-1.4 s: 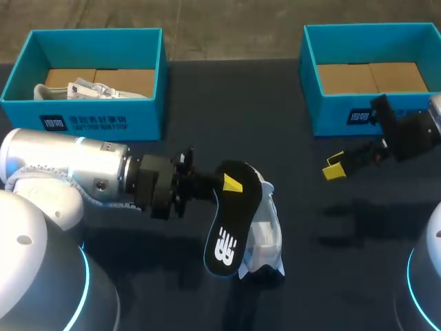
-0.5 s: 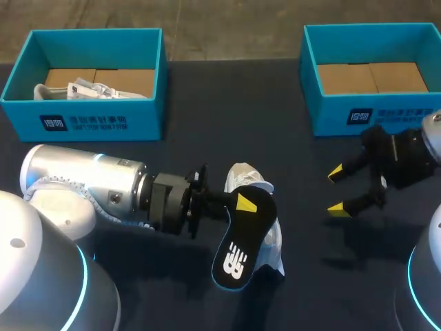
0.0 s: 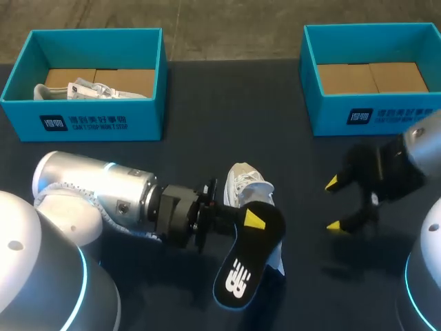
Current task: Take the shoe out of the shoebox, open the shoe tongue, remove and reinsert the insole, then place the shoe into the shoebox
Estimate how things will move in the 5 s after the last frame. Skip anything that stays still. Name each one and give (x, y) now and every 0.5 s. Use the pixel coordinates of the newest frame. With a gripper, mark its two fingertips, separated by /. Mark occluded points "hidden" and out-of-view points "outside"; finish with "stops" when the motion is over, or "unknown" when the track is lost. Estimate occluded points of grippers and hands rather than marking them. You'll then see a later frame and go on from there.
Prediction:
black insole: (250, 254) (252, 258) (255, 263) (257, 267) (257, 266) (258, 254) (264, 248) (267, 248) (266, 245) (265, 241) (264, 240)
robot's left gripper: (264, 227)/(263, 230) (266, 241)/(265, 243) (270, 242)/(269, 245) (268, 248)/(268, 251) (267, 242)/(267, 245) (263, 234)/(264, 237) (274, 235)/(274, 238) (275, 233)/(275, 236) (272, 232)/(272, 235) (269, 231)/(269, 234) (268, 232)/(268, 234)
robot's right gripper: (331, 227)/(330, 193) (325, 248)/(324, 211) (314, 252)/(314, 215) (309, 258)/(308, 222) (303, 257)/(302, 221) stops

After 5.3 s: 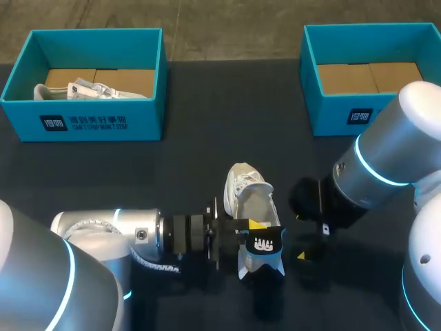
black insole: (263, 239) (262, 239) (262, 238) (265, 236) (266, 237) (266, 236) (265, 234) (264, 231) (263, 228) (261, 226) (261, 224)
robot's left gripper: (266, 230)/(266, 232) (266, 232)/(266, 234) (260, 229)/(260, 232) (265, 228)/(265, 230) (266, 224)/(266, 236) (272, 225)/(272, 238) (275, 231)/(275, 234) (275, 233)/(275, 236) (268, 232)/(268, 234) (266, 227)/(266, 229) (271, 223)/(271, 236)

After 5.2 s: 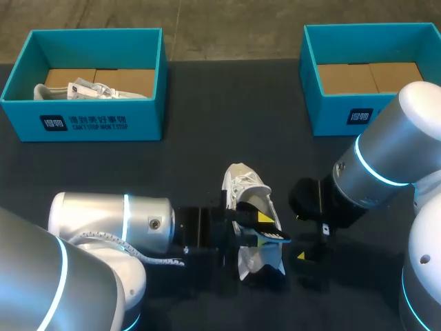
robot's left gripper: (272, 224)/(272, 236) (274, 230)/(274, 232) (268, 226)/(268, 228) (263, 225)/(263, 227) (269, 220)/(266, 235) (270, 228)/(269, 234) (267, 232)/(267, 235) (264, 228)/(263, 230) (268, 221)/(265, 233) (267, 230)/(266, 236) (261, 230)/(261, 232)

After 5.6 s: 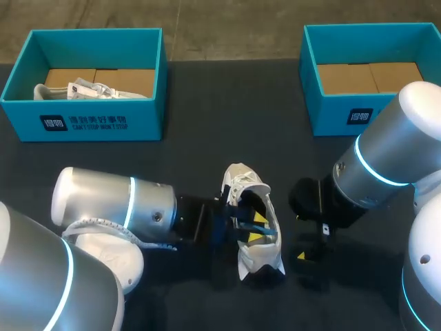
robot's left gripper: (265, 224)/(263, 231) (266, 226)/(263, 236) (264, 231)/(263, 233) (271, 222)/(266, 239) (261, 215)/(254, 239) (248, 218)/(240, 241) (233, 217)/(229, 225) (223, 217)/(223, 217) (224, 215)/(223, 215) (236, 219)/(235, 219) (242, 227)/(241, 227)
robot's right gripper: (303, 257)/(302, 222) (303, 257)/(302, 222) (303, 257)/(302, 222) (303, 257)/(302, 222) (303, 257)/(302, 222) (303, 257)/(302, 222) (309, 254)/(307, 219) (350, 234)/(341, 199) (368, 236)/(357, 200) (408, 228)/(394, 193) (415, 231)/(400, 195)

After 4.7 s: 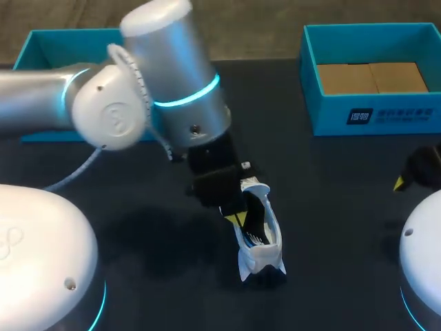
robot's left gripper: (240, 222)/(240, 222) (242, 228)/(242, 228) (246, 237)/(245, 237) (247, 242)/(246, 242) (245, 248)/(245, 248) (252, 253)/(251, 253) (256, 245)/(255, 245) (256, 255)/(256, 255) (260, 259)/(259, 259) (250, 256)/(249, 256) (256, 261)/(255, 261)

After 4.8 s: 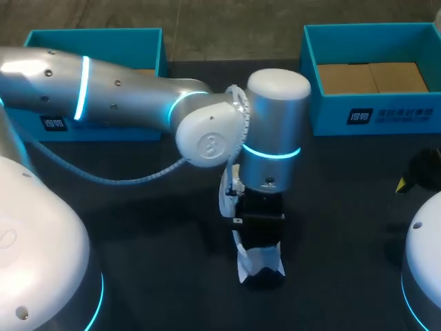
robot's left gripper: (252, 260)/(252, 260) (265, 257)/(264, 257) (262, 255)/(261, 255) (263, 244)/(263, 244) (256, 232)/(256, 232) (260, 228)/(253, 229) (271, 224)/(235, 231) (268, 216)/(230, 224) (265, 197)/(227, 206) (262, 184)/(226, 194) (254, 201)/(239, 205)

